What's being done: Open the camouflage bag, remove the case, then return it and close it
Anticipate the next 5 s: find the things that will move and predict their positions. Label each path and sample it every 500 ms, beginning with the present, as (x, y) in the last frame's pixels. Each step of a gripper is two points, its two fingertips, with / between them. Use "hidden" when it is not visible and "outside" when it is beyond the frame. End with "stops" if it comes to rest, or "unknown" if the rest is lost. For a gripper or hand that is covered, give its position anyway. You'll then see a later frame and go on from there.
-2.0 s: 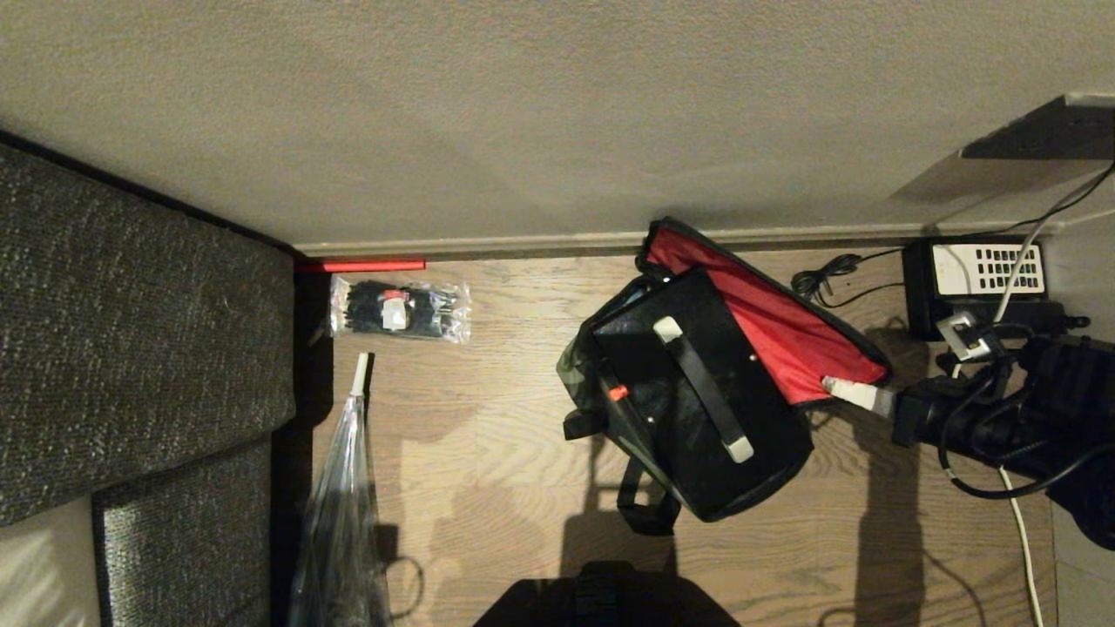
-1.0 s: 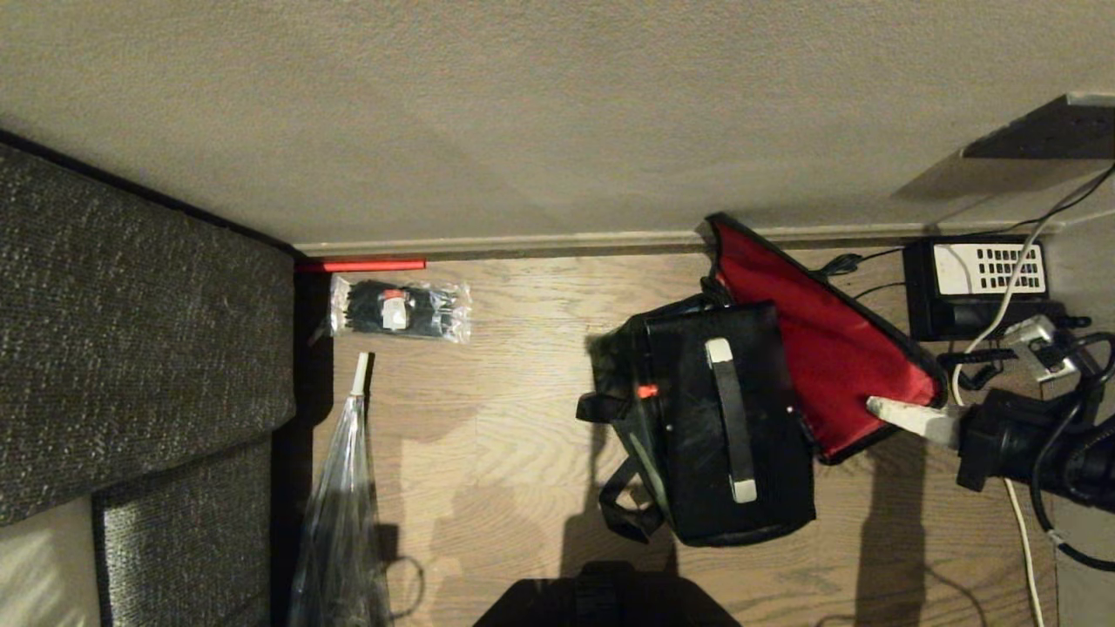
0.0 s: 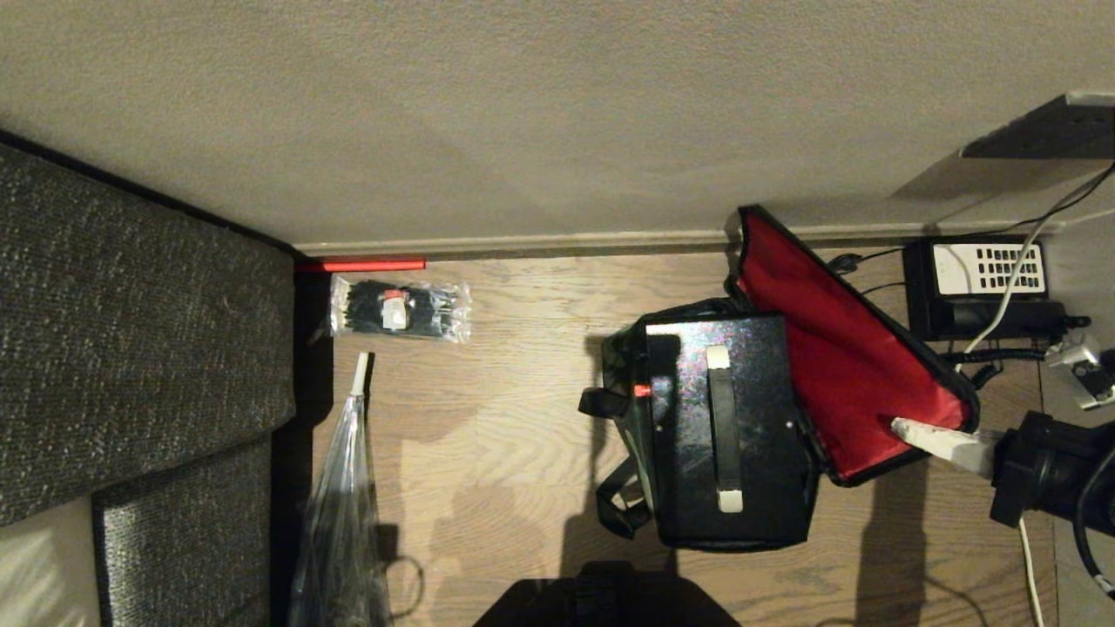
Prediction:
camouflage bag with red lining: (768, 390) (781, 384) (800, 373) (821, 362) (810, 367) (785, 362) (765, 381) (747, 402) stops
black case with handle: (720, 430) (726, 424) (729, 417) (733, 411) (758, 399) (785, 384) (778, 397) (763, 421) stops
robot's right gripper: (903, 430)/(905, 428) (924, 427)/(927, 424) (974, 372)/(978, 368) (995, 369)/(999, 365) (948, 350)/(952, 347) (897, 325)/(900, 323) (830, 422)/(832, 419) (801, 470)/(805, 458) (775, 519)/(791, 476) (795, 495)/(824, 455) (934, 502)/(943, 495)

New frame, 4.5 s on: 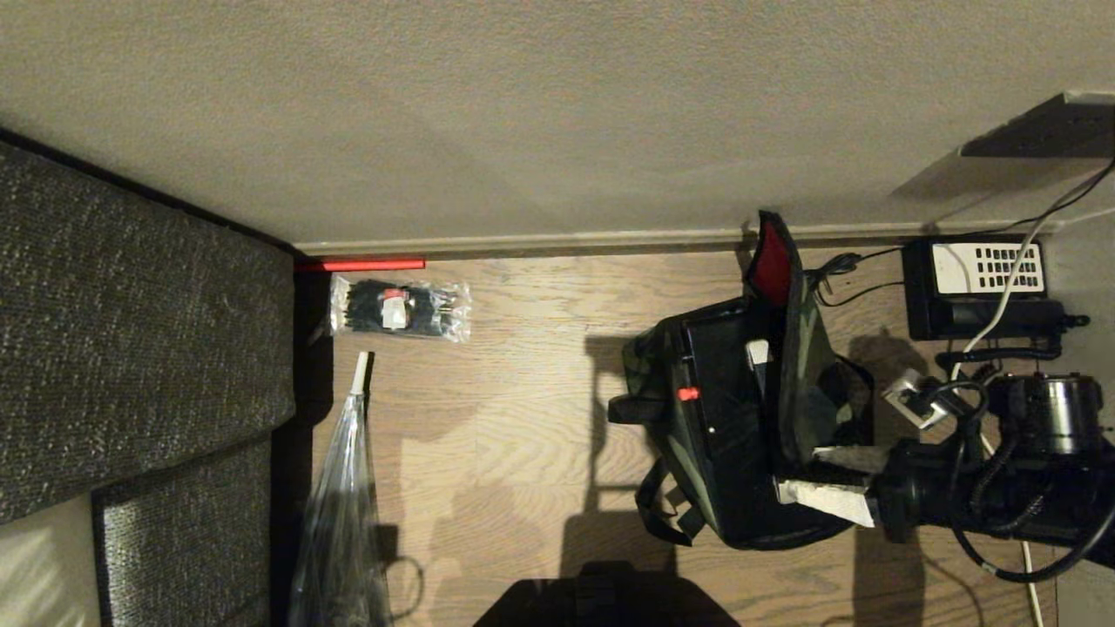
robot's right gripper: (790, 497)/(818, 457) (920, 499)/(937, 486) (1047, 594)/(1048, 593) outside outside outside stops

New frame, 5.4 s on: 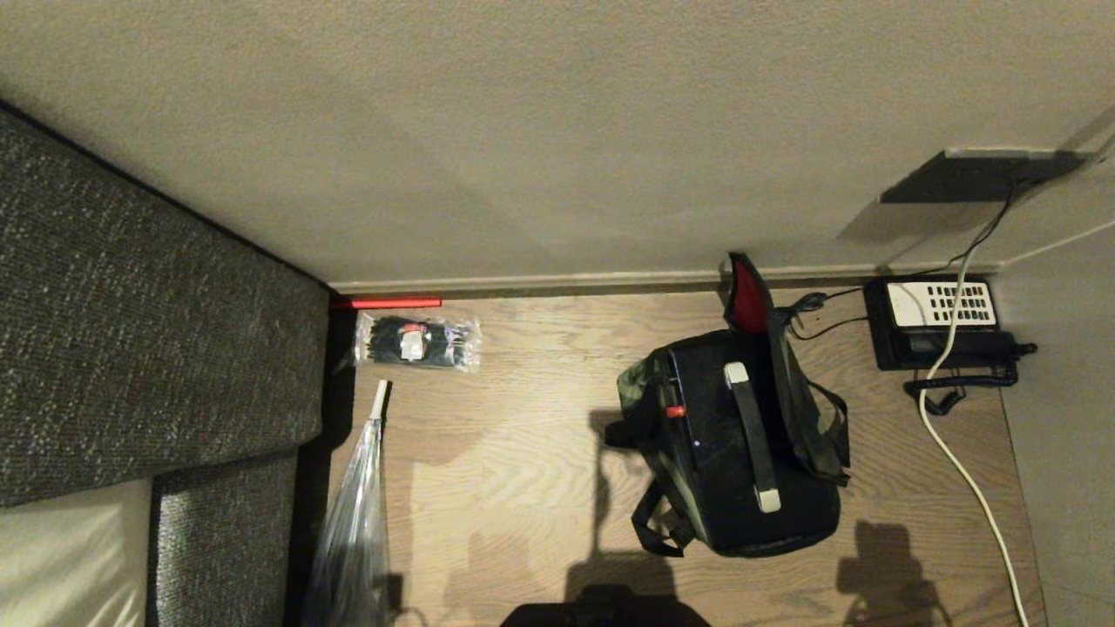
camouflage bag with red lining: (733, 427) (724, 445) (716, 465) (711, 486) (708, 506) (704, 526) (702, 548) (700, 571) (700, 587) stops
black case with handle: (746, 441) (735, 455) (727, 472) (719, 490) (713, 509) (708, 528) (704, 549) (702, 572) (700, 587) stops

